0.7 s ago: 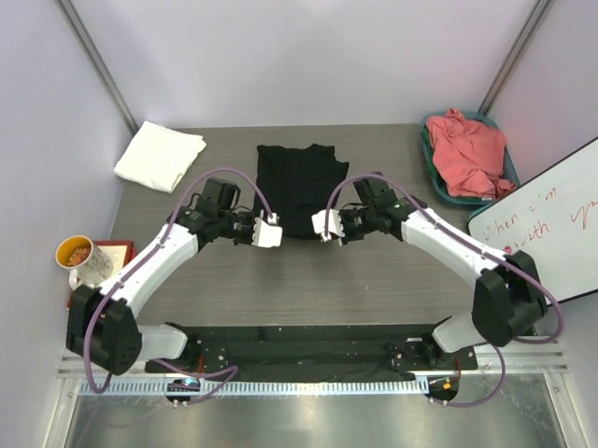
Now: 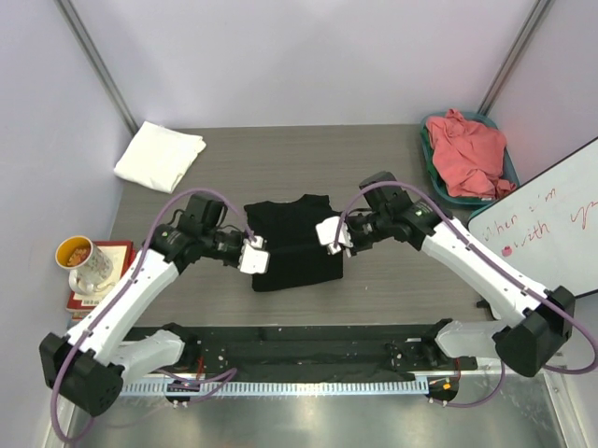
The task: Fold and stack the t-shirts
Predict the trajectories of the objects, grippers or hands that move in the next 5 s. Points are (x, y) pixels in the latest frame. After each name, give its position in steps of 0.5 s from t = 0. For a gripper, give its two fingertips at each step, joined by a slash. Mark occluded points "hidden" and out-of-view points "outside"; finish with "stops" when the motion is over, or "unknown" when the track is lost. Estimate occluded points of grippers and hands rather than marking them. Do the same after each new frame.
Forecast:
black t-shirt: (294, 243) (296, 241) (297, 238) (296, 233) (296, 233) (296, 233) (296, 233) (296, 233) (296, 233) (299, 234) (292, 219)
robot's left gripper: (267, 254)/(267, 254) (269, 224)/(269, 224) (267, 211)/(267, 211) (258, 180)/(262, 202) (259, 180)/(259, 180) (244, 215)/(262, 226) (238, 227)/(260, 222) (247, 225)/(265, 213) (255, 228)/(274, 217) (264, 231)/(266, 230) (263, 212)/(264, 212)
robot's right gripper: (332, 244)/(332, 244) (331, 221)/(331, 221) (326, 206)/(326, 206) (329, 203)/(331, 178) (330, 197)/(337, 176) (352, 204)/(366, 193) (344, 187)/(356, 176) (337, 184)/(349, 172) stops

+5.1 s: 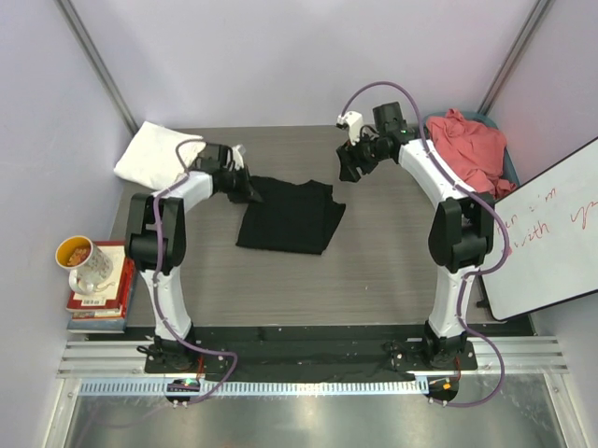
black t-shirt: (290, 215) (257, 191) (229, 178) (204, 169) (184, 161) (167, 153) stops
robot's left gripper: (260, 200)/(261, 200) (232, 165)/(232, 165) (203, 167)/(204, 167) (186, 143)/(187, 143) (155, 125)/(155, 125) (147, 118)/(147, 119) (122, 89)/(141, 112) (140, 114)/(155, 136) (193, 119)/(226, 130) (170, 166)/(205, 170) (163, 160)/(198, 162)
robot's right gripper: (340, 179)/(351, 167) (345, 171)/(356, 157) (347, 172)/(358, 157) (347, 173)/(358, 159) (347, 177)/(359, 163) (347, 178)/(359, 163) (347, 178)/(359, 164) (348, 181)/(360, 166) (353, 175)/(374, 155) (379, 165)/(409, 152) (386, 166)/(417, 154)

